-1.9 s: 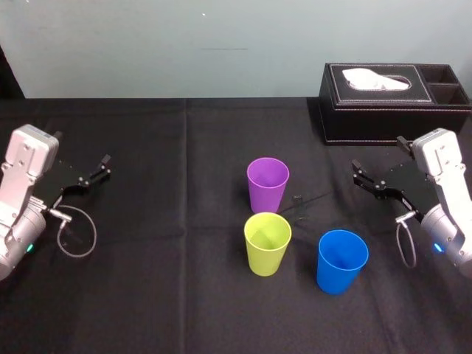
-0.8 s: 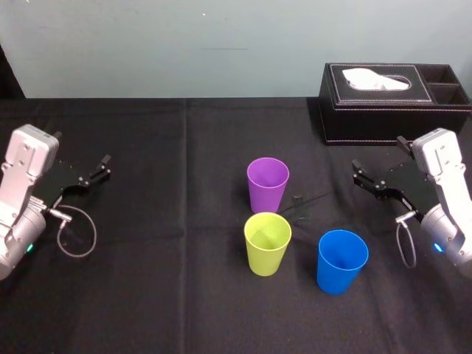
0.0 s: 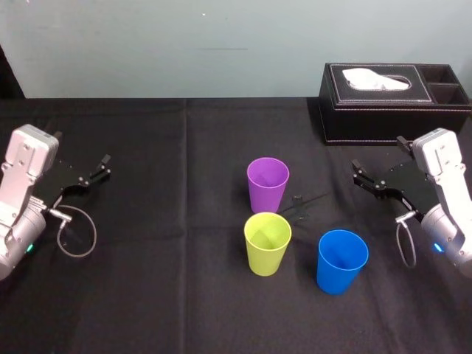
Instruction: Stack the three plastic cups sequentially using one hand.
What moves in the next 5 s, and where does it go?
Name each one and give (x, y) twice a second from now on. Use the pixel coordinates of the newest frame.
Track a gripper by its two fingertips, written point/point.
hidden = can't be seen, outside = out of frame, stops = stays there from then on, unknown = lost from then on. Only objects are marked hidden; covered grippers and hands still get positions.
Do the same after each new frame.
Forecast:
blue plastic cup: (341, 261) (341, 261) (341, 261) (339, 260) (339, 260) (339, 260) (339, 260) (340, 260) (342, 260) (343, 261) (348, 246)
robot's right gripper: (355, 162)/(396, 141) (366, 150)/(409, 131) (394, 170)/(435, 150) (400, 226)/(432, 197) (379, 283)/(404, 245) (354, 297)/(377, 257) (340, 291)/(361, 253) (320, 275)/(343, 238) (318, 271)/(338, 238) (320, 267)/(337, 240) (323, 259)/(341, 233)

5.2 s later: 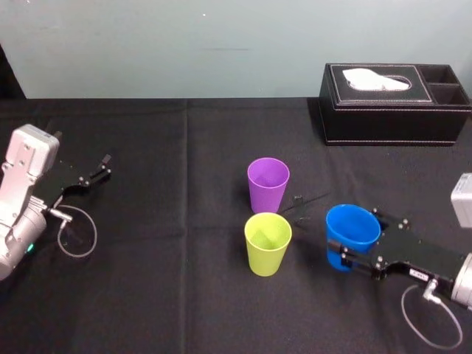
blue plastic cup: (351, 236) (338, 185) (312, 161) (286, 148) (273, 148) (269, 156) (269, 167) (269, 179) stops
robot's right gripper: (328, 242)/(347, 216) (315, 189)/(336, 164) (286, 158)/(307, 134) (262, 151)/(283, 128) (251, 151)/(272, 129) (248, 159)/(268, 137) (248, 159)/(268, 138) (246, 163)/(272, 134) (245, 163)/(273, 133) (262, 168)/(288, 137) (292, 205)/(314, 169)

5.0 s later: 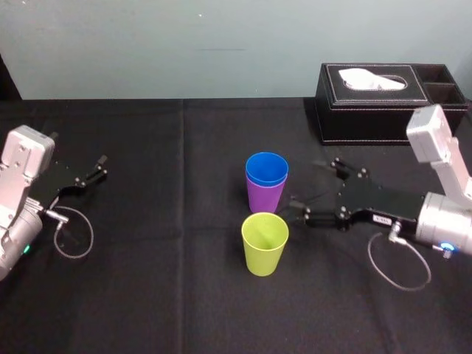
lime green plastic cup: (264, 243) (265, 243) (265, 243) (266, 243) (267, 243) (267, 243) (266, 243) (266, 243) (267, 242) (270, 226) (274, 185)
robot's right gripper: (292, 205)/(314, 169) (292, 251)/(310, 211) (282, 266)/(298, 226) (278, 267)/(294, 227) (266, 267)/(281, 226) (251, 261)/(266, 221) (253, 258)/(265, 226) (254, 256)/(265, 227) (254, 256)/(265, 227) (255, 244)/(267, 213) (261, 202)/(274, 172)

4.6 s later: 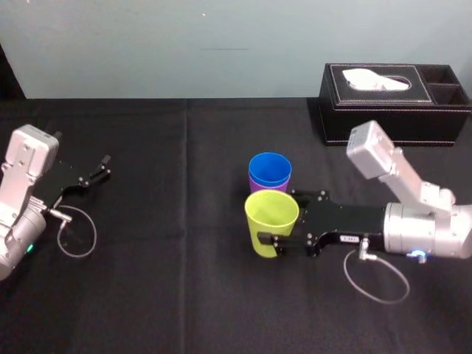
lime green plastic cup: (271, 222) (275, 176) (277, 153) (277, 145) (274, 148) (273, 157) (271, 166) (270, 174) stops
robot's right gripper: (257, 236)/(269, 205) (261, 189)/(275, 160) (261, 155)/(277, 130) (262, 154)/(278, 131) (259, 158)/(275, 135) (259, 158)/(275, 135) (258, 161)/(277, 133) (257, 163)/(279, 131) (264, 158)/(286, 126) (305, 144)/(333, 116) (341, 154)/(374, 130)

